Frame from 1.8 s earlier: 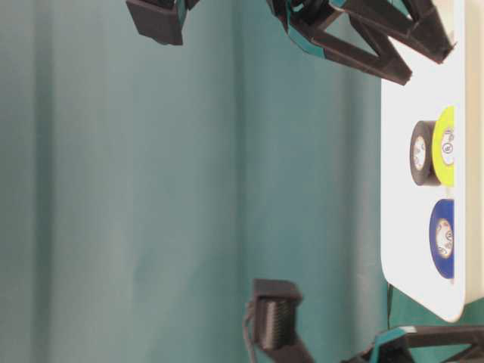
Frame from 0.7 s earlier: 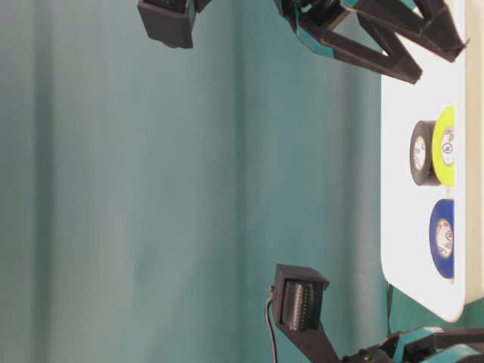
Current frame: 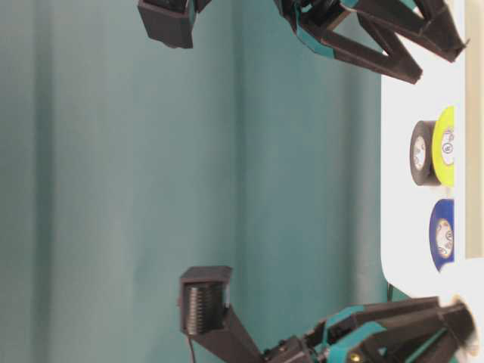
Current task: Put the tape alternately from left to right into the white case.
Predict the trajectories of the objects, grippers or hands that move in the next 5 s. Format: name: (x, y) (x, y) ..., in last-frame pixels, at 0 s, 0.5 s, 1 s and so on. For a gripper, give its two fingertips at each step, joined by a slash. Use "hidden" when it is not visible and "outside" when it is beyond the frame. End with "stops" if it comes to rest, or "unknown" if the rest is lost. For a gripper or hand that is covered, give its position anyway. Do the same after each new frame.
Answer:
white tape roll: (469, 307) (449, 268) (430, 181) (421, 150) (412, 119) (409, 92) (426, 85) (436, 81) stops
left gripper: (455, 301)/(473, 314) (423, 257)/(436, 266) (408, 177)/(417, 183) (404, 146)/(412, 151) (399, 114)/(407, 119) (396, 89)/(404, 94) (402, 90)/(411, 94) (405, 93)/(415, 98) (405, 121)/(423, 127) (409, 176)/(443, 183) (410, 218)/(454, 228)

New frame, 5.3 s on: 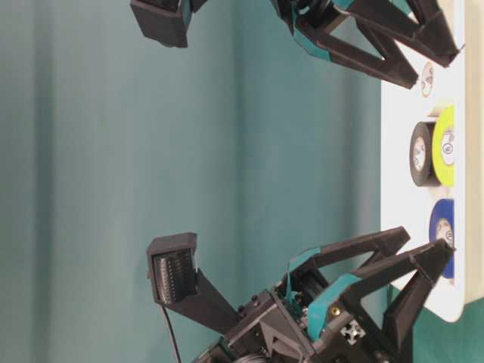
left gripper: (408, 233)/(453, 246) (408, 233)/(453, 245) (408, 232)/(453, 245) (408, 232)/(453, 245) (408, 232)/(453, 245) (409, 233)/(454, 246) (415, 238)/(462, 253) (427, 244)/(476, 263) (427, 244)/(477, 263) (428, 244)/(479, 264) (431, 245)/(481, 266)
right gripper: (415, 83)/(454, 60) (444, 57)/(466, 35) (472, 30)/(479, 10) outside outside outside outside outside outside outside outside

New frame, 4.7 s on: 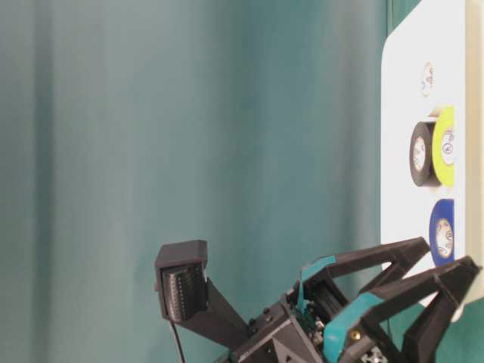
teal tape roll: hidden hidden hidden hidden (410, 66) (413, 63) (434, 58) (440, 55) stops
left gripper: (429, 244)/(480, 265) (433, 245)/(482, 268) (437, 245)/(482, 270) (437, 245)/(482, 270) (438, 246)/(482, 271) (438, 246)/(482, 271) (438, 246)/(482, 271) (438, 246)/(482, 271) (438, 246)/(482, 271) (438, 246)/(482, 271) (441, 234)/(482, 260)
right gripper: outside outside (476, 86)/(477, 78) (439, 80)/(444, 73) (401, 75)/(410, 68) (397, 72)/(407, 65) (383, 69)/(413, 66) (380, 69)/(414, 67) (368, 64)/(401, 61) (357, 30)/(387, 32) (348, 4)/(376, 9)

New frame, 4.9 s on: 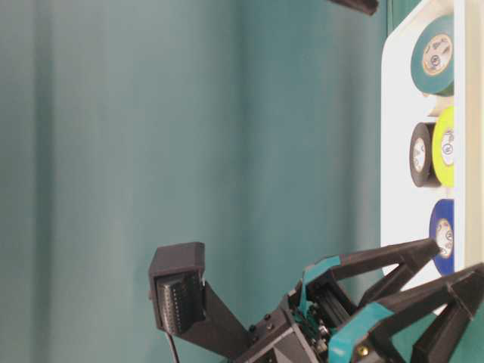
red tape roll: hidden hidden hidden hidden hidden hidden hidden hidden (469, 90) (423, 148) (398, 212)
left gripper: (438, 246)/(482, 271) (453, 187)/(482, 219) (467, 128)/(482, 167) (479, 83)/(482, 128) (482, 69)/(482, 113) (482, 72)/(482, 104) (482, 76)/(482, 95) (482, 76)/(482, 90) (471, 98)/(480, 112) (416, 153)/(456, 163) (393, 211)/(423, 218)

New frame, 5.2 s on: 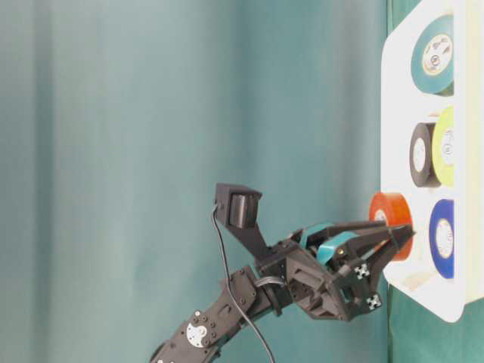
red tape roll: (391, 226) (389, 232) (400, 232) (411, 232) (419, 231) stops
left gripper: (386, 224)/(414, 231) (385, 230)/(413, 237) (392, 242)/(429, 262) (398, 254)/(445, 287) (409, 265)/(465, 310) (415, 282)/(471, 326) (399, 313)/(443, 350) outside outside outside outside

